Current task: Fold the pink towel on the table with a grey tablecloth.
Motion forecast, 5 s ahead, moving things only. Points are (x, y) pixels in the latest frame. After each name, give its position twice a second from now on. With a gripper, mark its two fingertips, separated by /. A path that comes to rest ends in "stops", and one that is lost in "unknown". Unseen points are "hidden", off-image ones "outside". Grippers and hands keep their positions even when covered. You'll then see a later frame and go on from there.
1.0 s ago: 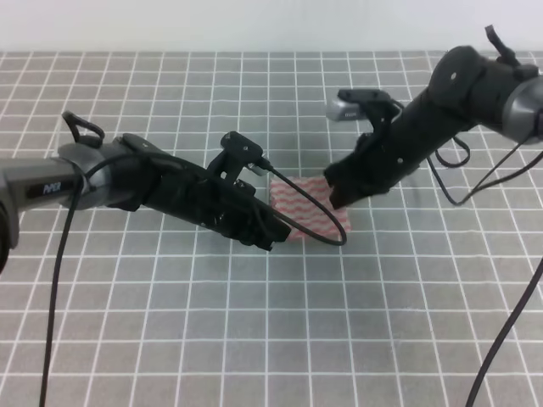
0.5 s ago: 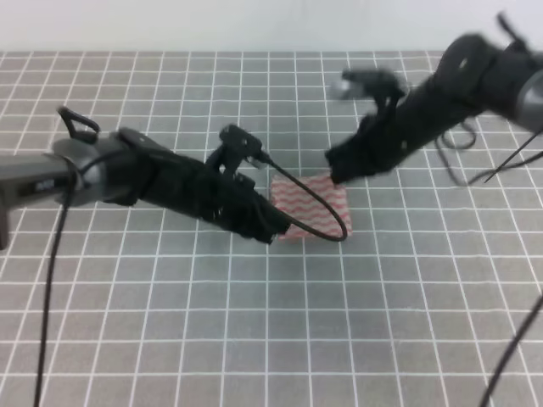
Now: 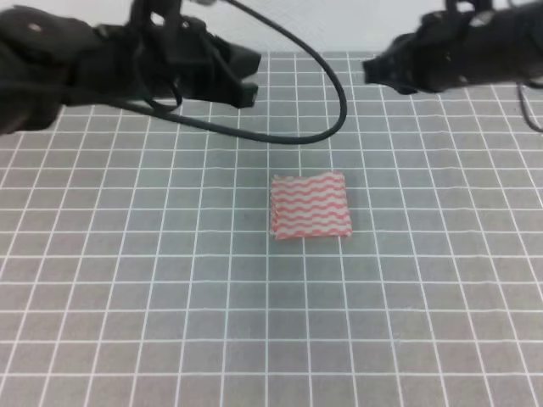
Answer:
left gripper: (258, 61)/(259, 56) (158, 115)/(156, 108) (75, 168)/(69, 160) (61, 207)/(53, 199) (65, 209)/(57, 202) (65, 209)/(57, 202) (65, 208)/(56, 201) (64, 208)/(56, 200) (64, 208)/(56, 200) (63, 207)/(55, 199) (40, 208)/(32, 199)
right gripper: (367, 72)/(365, 65) (449, 75)/(451, 64) (516, 78)/(520, 63) outside outside (507, 211)/(511, 199) outside outside outside outside outside

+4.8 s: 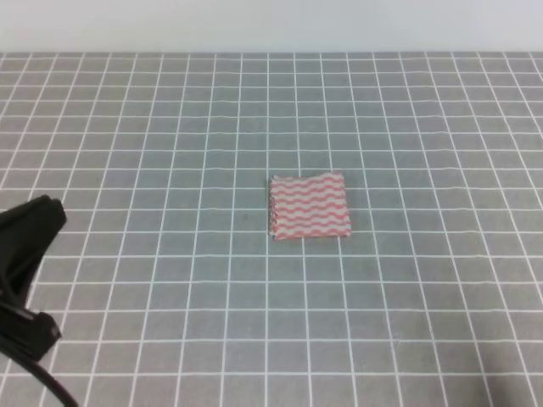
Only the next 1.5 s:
left gripper: (62, 206)/(53, 198) (8, 210)/(1, 201) outside outside

